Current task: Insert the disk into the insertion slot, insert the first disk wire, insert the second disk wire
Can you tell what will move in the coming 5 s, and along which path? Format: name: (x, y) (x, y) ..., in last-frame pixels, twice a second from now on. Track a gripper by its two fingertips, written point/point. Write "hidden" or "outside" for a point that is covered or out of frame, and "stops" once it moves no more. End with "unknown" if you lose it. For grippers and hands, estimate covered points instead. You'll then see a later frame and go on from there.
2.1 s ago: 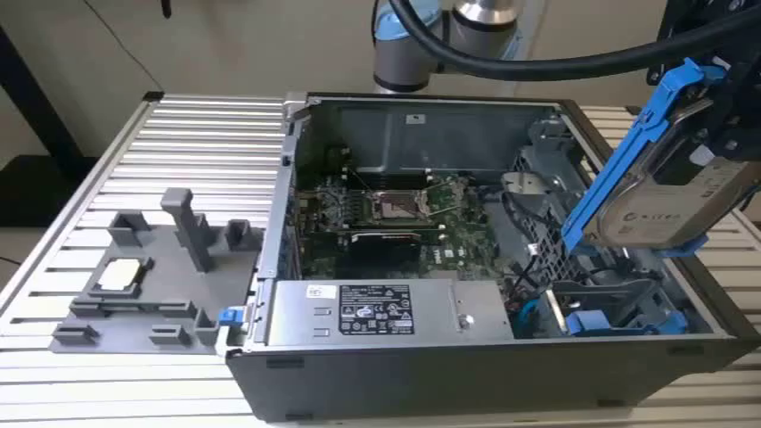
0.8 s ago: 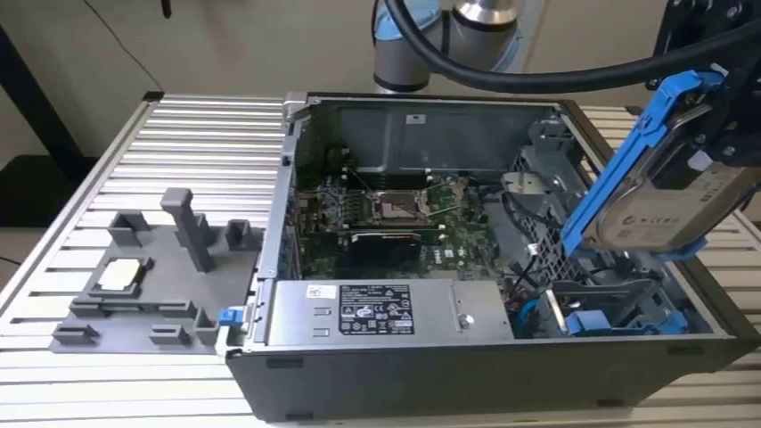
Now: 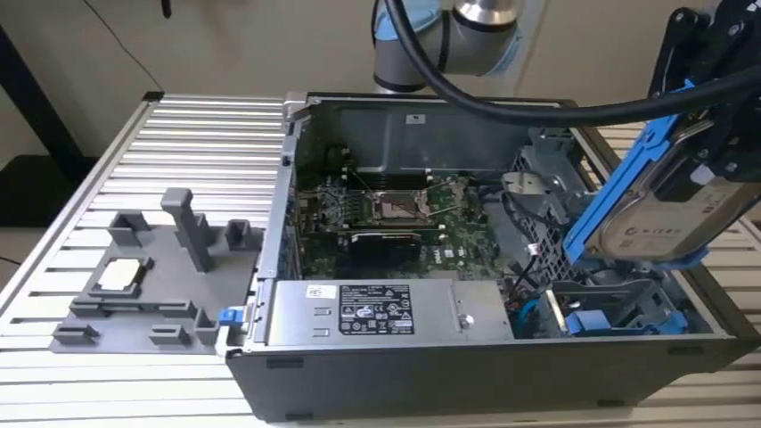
hard disk in blue caddy: (678, 187) (674, 194) (670, 201) (666, 208) (662, 214) (659, 220) (655, 226) (652, 232) (649, 238) (646, 244) (643, 249)
gripper: (650, 176)/(668, 198) (651, 183)/(669, 205) (646, 191)/(664, 212) (643, 197)/(660, 219) (639, 204)/(655, 226) (636, 209)/(652, 231) (635, 214)/(651, 235) (635, 220)/(651, 242) (632, 225)/(648, 247) (629, 230)/(644, 251) (627, 232)/(642, 254)

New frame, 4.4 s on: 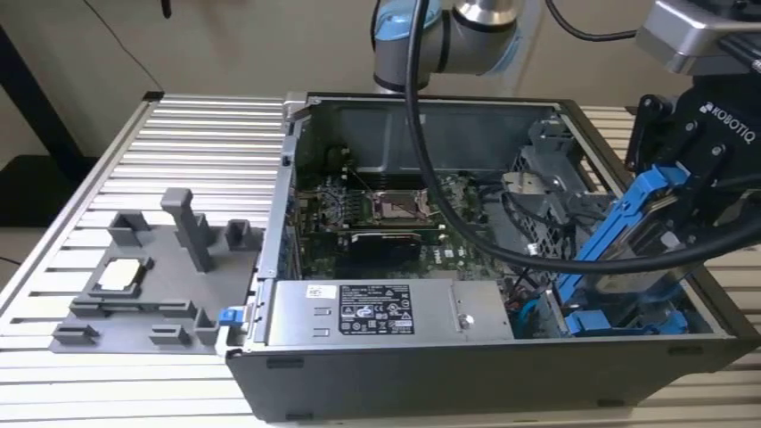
hard disk in blue caddy: (647, 243) (644, 248) (641, 253) (638, 259) (636, 264) (632, 270) (628, 277) (624, 283) (613, 296) (601, 312) (593, 321)
gripper: (629, 229)/(645, 250) (627, 232)/(642, 253) (626, 235)/(641, 257) (622, 241)/(636, 263) (616, 248)/(631, 269) (612, 254)/(625, 275) (607, 260)/(620, 281) (602, 265)/(615, 286) (601, 267)/(613, 288) (600, 263)/(616, 290) (607, 247)/(629, 282)

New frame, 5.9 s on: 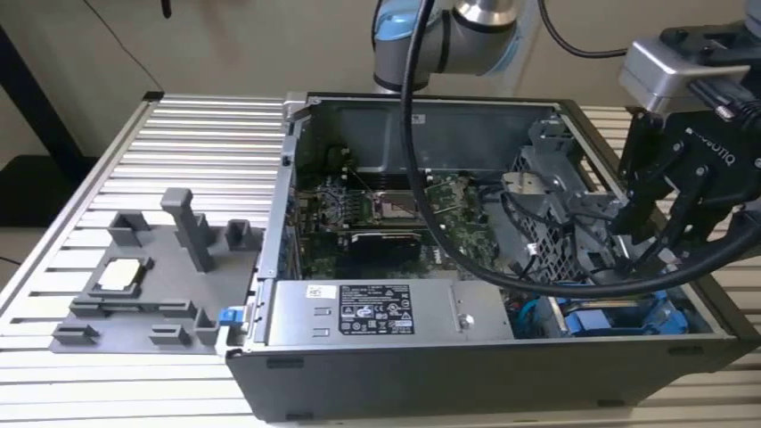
gripper: (623, 231)/(646, 266) (637, 228)/(662, 263) (644, 222)/(669, 255) (640, 218)/(665, 249) (637, 220)/(664, 249) (633, 221)/(659, 250) (635, 223)/(662, 252) (637, 225)/(664, 253) (639, 228)/(660, 250) stops

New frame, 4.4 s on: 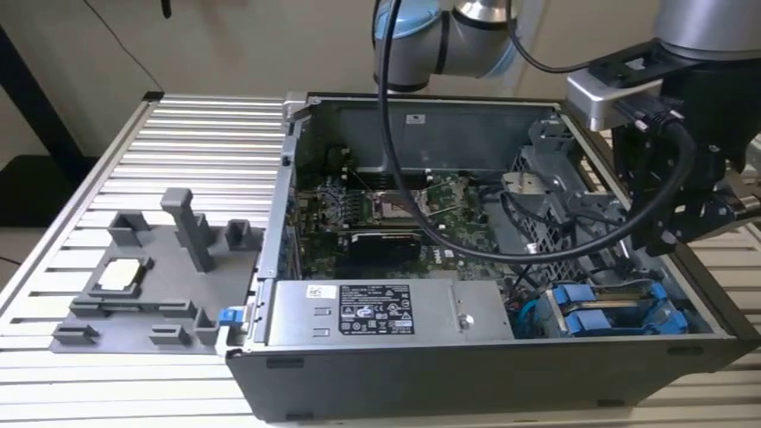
gripper: (638, 228)/(658, 250) (635, 228)/(656, 249) (635, 226)/(655, 247) (637, 226)/(657, 247) (638, 227)/(657, 248) (644, 235)/(651, 242) (647, 237)/(654, 244) (648, 241)/(654, 248) (648, 245)/(654, 252) (648, 249)/(655, 257) (649, 253)/(656, 260)

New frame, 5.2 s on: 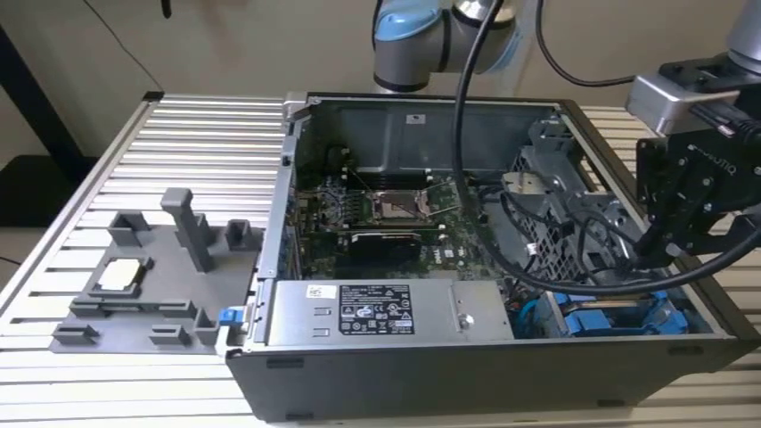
gripper: (648, 254)/(655, 261) (645, 253)/(651, 261) (643, 253)/(649, 260) (647, 262)/(653, 270) (645, 267)/(651, 275) (642, 268)/(648, 276) (640, 270)/(646, 278) (638, 271)/(643, 279) stops

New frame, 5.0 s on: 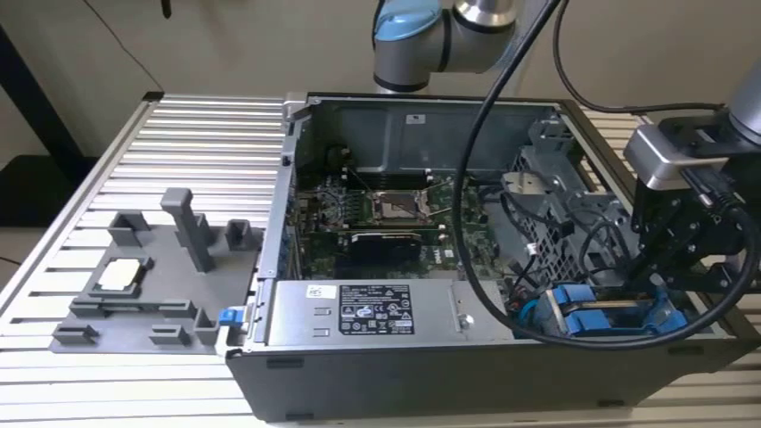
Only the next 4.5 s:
gripper: (636, 276)/(641, 284) (635, 276)/(640, 285) (635, 277)/(640, 285) (634, 276)/(639, 284) (634, 276)/(638, 284) (632, 278)/(637, 286) (630, 281)/(634, 289) (630, 274)/(639, 289) (641, 262)/(651, 277) (651, 251)/(661, 266)

